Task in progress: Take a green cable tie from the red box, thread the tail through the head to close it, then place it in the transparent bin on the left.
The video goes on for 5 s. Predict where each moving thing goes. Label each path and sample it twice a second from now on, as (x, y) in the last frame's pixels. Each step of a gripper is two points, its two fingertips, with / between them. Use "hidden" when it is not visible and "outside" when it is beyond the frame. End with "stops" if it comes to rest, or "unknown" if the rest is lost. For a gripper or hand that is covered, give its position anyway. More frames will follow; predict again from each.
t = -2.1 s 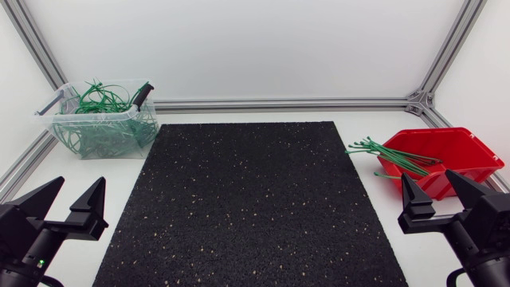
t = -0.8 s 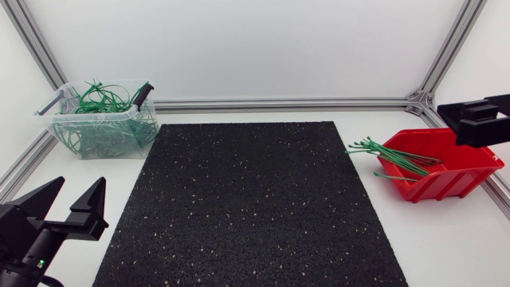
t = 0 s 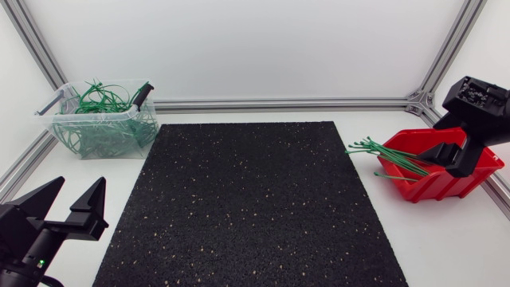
green cable tie: (408, 179) (408, 179) (408, 179) (408, 179) (409, 176) (422, 170) (435, 146) (421, 149) (378, 190) (334, 221) (310, 224)
robot's left gripper: (66, 178)/(109, 179) (66, 178)/(109, 179) (66, 178)/(109, 179) (67, 178)/(110, 179) (68, 178)/(112, 180) (68, 178)/(112, 180) (68, 178)/(112, 180) (69, 178)/(112, 180) (76, 177)/(118, 181) (102, 174)/(137, 179) (148, 159)/(163, 167)
robot's right gripper: (415, 159)/(434, 128) (404, 191)/(409, 163) (392, 195)/(394, 174) (386, 184)/(388, 170) (384, 177)/(385, 176) (393, 167)/(393, 167) (411, 128)/(411, 128) (405, 114)/(405, 114) (357, 149)/(357, 149) (305, 186)/(305, 186) (278, 197)/(278, 197)

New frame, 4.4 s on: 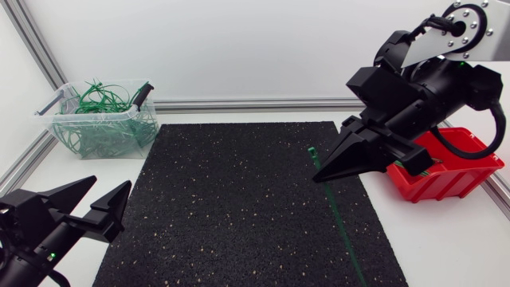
green cable tie: (339, 221) (315, 224) (291, 226) (275, 228) (272, 229) (271, 229) (267, 230) (257, 226) (250, 224) (245, 225) (240, 224)
robot's left gripper: (96, 177)/(133, 183) (136, 157)/(157, 163) (180, 162)/(183, 173) (229, 166)/(242, 179) (252, 171)/(266, 180) (259, 170)/(265, 174) (261, 172)/(263, 173) (253, 161)/(253, 161) (254, 163)/(254, 163) (253, 165)/(253, 165) (249, 161)/(250, 162)
robot's right gripper: (312, 182)/(312, 182) (282, 198)/(282, 198) (263, 192)/(263, 192) (253, 194)/(253, 194) (250, 195)/(250, 195) (249, 194)/(249, 194) (249, 197)/(249, 197) (255, 213)/(249, 205) (247, 204)/(245, 201) (236, 205)/(236, 205) (240, 202)/(240, 202)

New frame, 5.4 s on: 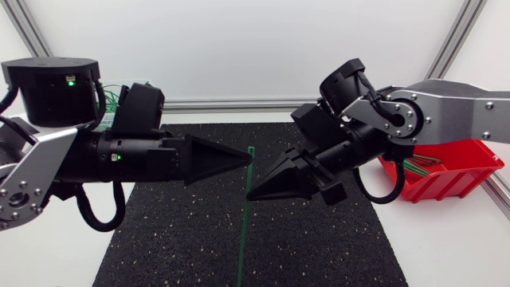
green cable tie: (245, 223) (245, 222) (246, 220) (246, 220) (246, 220) (240, 216) (232, 206) (220, 192) (209, 190) stops
robot's left gripper: (246, 161)/(253, 162) (249, 163)/(257, 166) (253, 162)/(258, 164) (255, 163)/(259, 165) (257, 163)/(258, 164) (250, 157)/(250, 157) (236, 138)/(236, 138) (223, 118)/(223, 117) (210, 114)/(210, 113) (212, 117)/(212, 117) (214, 120)/(214, 119)
robot's right gripper: (245, 199)/(245, 199) (245, 199)/(245, 199) (247, 195)/(247, 195) (246, 195)/(246, 195) (246, 195)/(246, 195) (247, 195)/(247, 191) (255, 198)/(259, 181) (264, 180)/(272, 147) (253, 164)/(255, 118) (239, 177)/(225, 139) (231, 203)/(205, 189)

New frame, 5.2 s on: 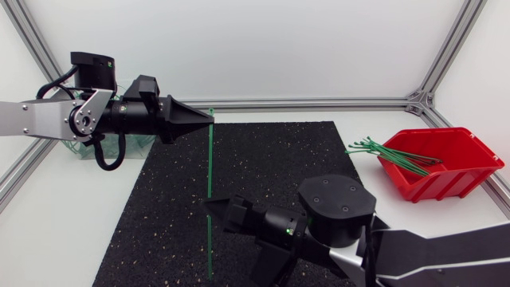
green cable tie: (210, 194) (211, 194) (212, 194) (213, 195) (213, 195) (213, 195) (210, 192) (208, 189) (211, 196) (215, 205) (218, 218)
robot's left gripper: (215, 122)/(215, 122) (217, 124)/(217, 124) (218, 124)/(218, 124) (219, 126)/(219, 126) (219, 125)/(219, 125) (221, 125)/(221, 125) (223, 126)/(223, 126) (219, 128)/(219, 128) (212, 138)/(212, 138) (213, 146)/(213, 146) (216, 162)/(216, 162)
robot's right gripper: (226, 211)/(199, 202) (220, 229)/(197, 227) (217, 248)/(197, 248) (208, 251)/(197, 252) (214, 244)/(207, 244) (214, 250)/(208, 250) (211, 252)/(208, 252) (192, 232)/(192, 232) (195, 243)/(195, 243) (212, 266)/(212, 266) (214, 264)/(214, 264)

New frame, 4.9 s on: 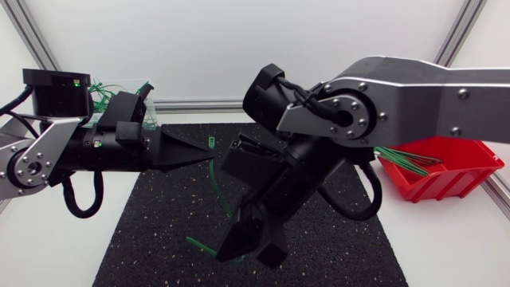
green cable tie: (219, 212) (215, 241) (222, 237) (222, 190) (226, 182) (232, 177) (240, 186) (245, 188) stops
robot's left gripper: (215, 156)/(215, 156) (213, 181)/(213, 181) (208, 188)/(208, 188) (205, 148)/(205, 148) (201, 133)/(201, 133) (209, 148)/(209, 148) (215, 150)/(215, 150) (223, 155)/(223, 155) (226, 156)/(226, 156) stops
robot's right gripper: (215, 263)/(215, 263) (209, 281)/(209, 281) (214, 251)/(214, 251) (199, 176)/(199, 176) (190, 143)/(190, 143) (209, 150)/(209, 150) (227, 166)/(227, 166) (231, 164)/(231, 164) (226, 167)/(226, 167) (226, 159)/(226, 159) (223, 155)/(223, 155)

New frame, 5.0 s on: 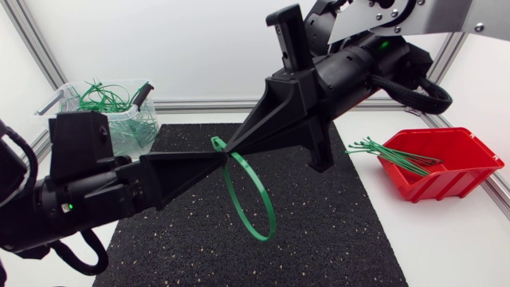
green cable tie: (245, 188) (242, 189) (239, 196) (234, 205) (233, 211) (236, 216) (237, 219) (233, 219) (231, 218) (205, 191) (105, 90)
robot's left gripper: (228, 159)/(228, 159) (232, 165)/(232, 165) (231, 169)/(231, 169) (226, 175)/(226, 175) (234, 187)/(234, 187) (235, 189)/(235, 189) (236, 192)/(236, 192) (235, 199)/(235, 199) (230, 199)/(230, 199) (199, 178)/(199, 178) (106, 88)/(106, 88)
robot's right gripper: (223, 155)/(223, 155) (217, 151)/(218, 151) (212, 148)/(217, 156) (230, 133)/(244, 162) (206, 153)/(223, 180) (211, 161)/(221, 177) (221, 170)/(222, 172) (216, 173)/(216, 173) (213, 174)/(221, 183) (255, 179)/(291, 184) (307, 144)/(348, 139)

